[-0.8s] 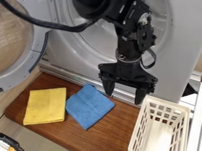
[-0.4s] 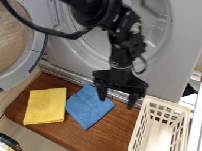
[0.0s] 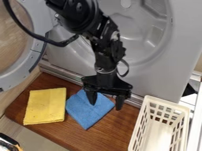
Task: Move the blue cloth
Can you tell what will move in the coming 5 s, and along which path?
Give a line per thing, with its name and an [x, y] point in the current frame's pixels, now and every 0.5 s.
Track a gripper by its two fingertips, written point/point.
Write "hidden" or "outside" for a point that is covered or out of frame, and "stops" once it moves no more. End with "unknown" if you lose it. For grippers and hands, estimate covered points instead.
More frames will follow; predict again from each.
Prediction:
blue cloth: [89, 106] [89, 106] [89, 106] [89, 106] [89, 106] [100, 112] [114, 119] [120, 128] [122, 132] stops
white plastic basket: [161, 131] [161, 131] [161, 131] [161, 131] [161, 131] [161, 131] [161, 131] [168, 133] [168, 133] [164, 132] [162, 132]
black robot gripper: [93, 105]/[118, 110] [83, 104]/[107, 107] [77, 99]/[99, 102] [76, 101]/[98, 103] [78, 105]/[98, 107] [89, 109]/[109, 112] [104, 115]/[125, 120] [110, 123]/[131, 131] [113, 122]/[135, 130] [112, 114]/[136, 122] [111, 109]/[136, 117]

